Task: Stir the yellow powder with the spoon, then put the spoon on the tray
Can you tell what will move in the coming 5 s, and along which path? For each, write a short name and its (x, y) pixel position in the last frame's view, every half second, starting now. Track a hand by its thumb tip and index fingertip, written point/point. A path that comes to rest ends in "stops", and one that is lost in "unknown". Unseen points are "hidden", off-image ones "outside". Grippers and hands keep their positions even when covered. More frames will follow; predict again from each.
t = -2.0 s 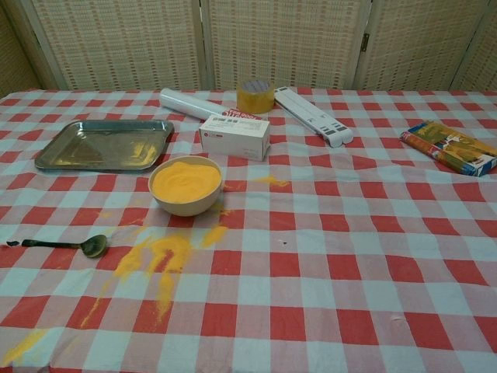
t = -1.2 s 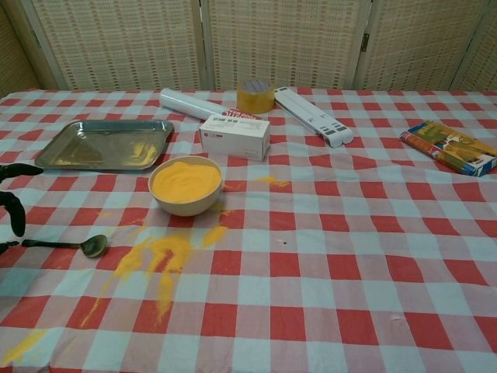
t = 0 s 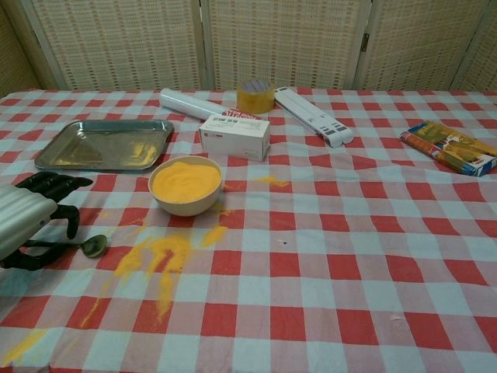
dark metal spoon: (68, 246) (70, 246) (67, 245) (52, 215) (89, 163) (139, 163) (152, 174) (154, 180) stops
five-fingered robot hand: (63, 246)/(71, 237) (66, 247)/(71, 241) (65, 246)/(68, 241) (48, 216)/(52, 212) (83, 165)/(87, 160) (128, 162)/(131, 157) (145, 173)/(152, 164) (142, 176)/(158, 157) (116, 170)/(131, 151) (98, 176)/(110, 160) (107, 176)/(117, 162)

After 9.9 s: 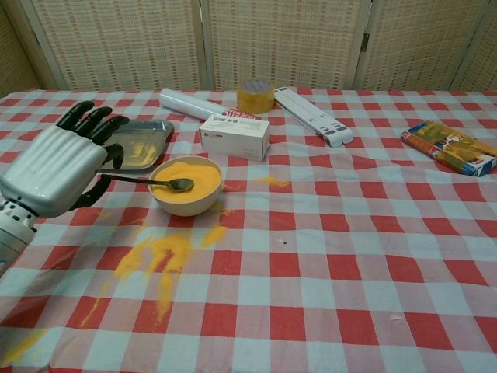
dark metal spoon: (151, 182) (151, 182) (151, 187) (151, 187) (151, 174) (153, 168) (152, 172) (152, 177) (159, 168) (168, 157) (161, 172)
five-fingered robot hand: (107, 178)/(116, 168) (108, 179)/(117, 169) (109, 180)/(112, 177) (108, 179)/(111, 175) (109, 161)/(113, 157) (112, 159)/(116, 154) (112, 161)/(116, 157) (113, 165)/(117, 161) (121, 158)/(126, 154) (129, 148)/(134, 144) (122, 162)/(126, 157)

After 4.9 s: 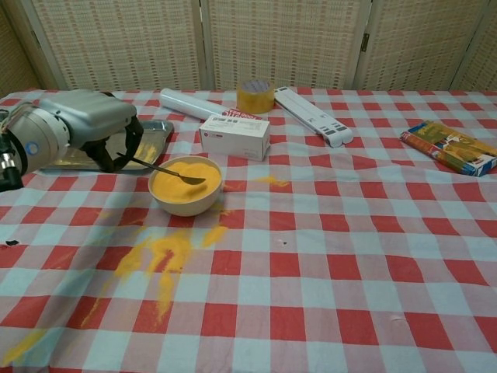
dark metal spoon: (164, 170) (149, 179) (149, 161) (151, 159) (152, 173) (145, 166) (137, 161) (138, 166) (145, 167) (150, 175) (151, 175)
five-fingered robot hand: (125, 160)/(130, 155) (109, 168)/(113, 164) (112, 153)/(116, 148) (114, 152)/(118, 147) (114, 164)/(119, 160) (106, 158)/(110, 154) (100, 157)/(104, 154) (100, 161)/(105, 156) (108, 156)/(113, 152) (112, 163)/(117, 159) (113, 161)/(118, 157)

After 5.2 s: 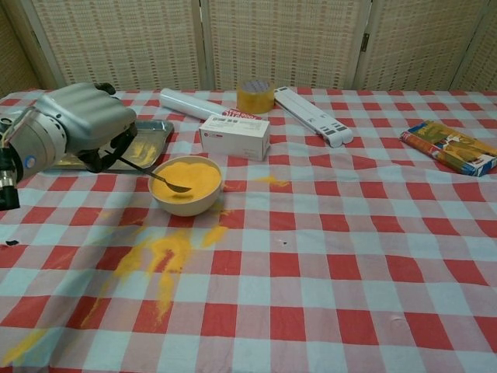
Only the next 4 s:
dark metal spoon: (151, 173) (150, 179) (150, 166) (148, 168) (147, 167) (151, 132) (123, 102) (91, 121) (101, 156)
five-fingered robot hand: (112, 159)/(117, 154) (112, 166)/(117, 162) (111, 154)/(116, 149) (107, 158)/(112, 153) (103, 158)/(109, 154) (108, 128)/(113, 124) (84, 99)/(89, 94) (57, 115)/(61, 110) (68, 138)/(69, 125)

